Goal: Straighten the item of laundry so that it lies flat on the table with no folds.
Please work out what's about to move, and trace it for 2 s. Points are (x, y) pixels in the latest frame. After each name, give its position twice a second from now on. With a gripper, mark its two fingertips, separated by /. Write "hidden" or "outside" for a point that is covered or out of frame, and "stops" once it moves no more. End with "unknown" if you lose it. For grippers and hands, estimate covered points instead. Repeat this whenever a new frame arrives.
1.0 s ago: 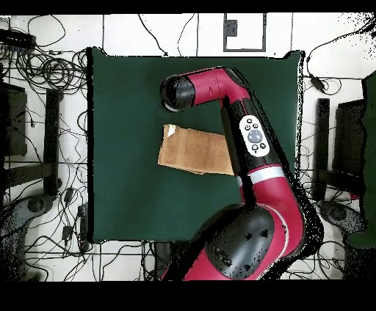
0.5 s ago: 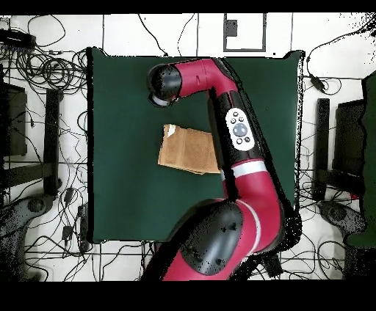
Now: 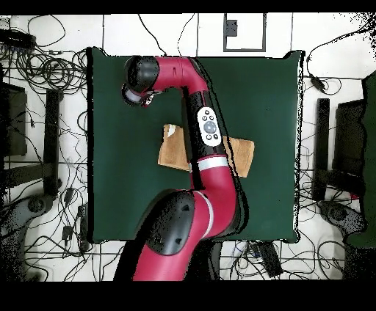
gripper: (133, 98)/(143, 104) (134, 96)/(144, 102) (145, 98)/(154, 104) (161, 97)/(170, 104) (178, 99)/(187, 105)

